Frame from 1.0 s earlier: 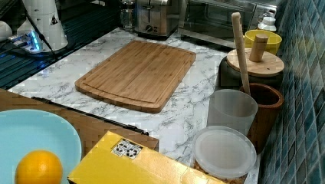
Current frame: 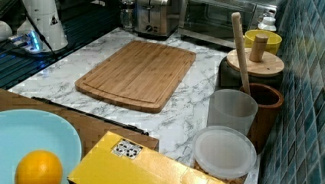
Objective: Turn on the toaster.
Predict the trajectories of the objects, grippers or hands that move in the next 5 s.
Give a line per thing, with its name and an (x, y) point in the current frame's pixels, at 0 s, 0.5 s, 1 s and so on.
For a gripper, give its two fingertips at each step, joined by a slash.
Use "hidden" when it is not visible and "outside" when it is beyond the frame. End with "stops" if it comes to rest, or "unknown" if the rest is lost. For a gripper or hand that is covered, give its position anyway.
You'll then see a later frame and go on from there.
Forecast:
toaster lever: (148, 7) (148, 7) (148, 7) (148, 7) (148, 7) (148, 8) (148, 9) (148, 11) (148, 14) (148, 17) (148, 20)
black robot gripper: outside outside outside outside outside outside (145, 8)/(149, 8) (145, 9)/(149, 10) (145, 12)/(149, 12) (145, 14)/(149, 15) (145, 18)/(150, 19)

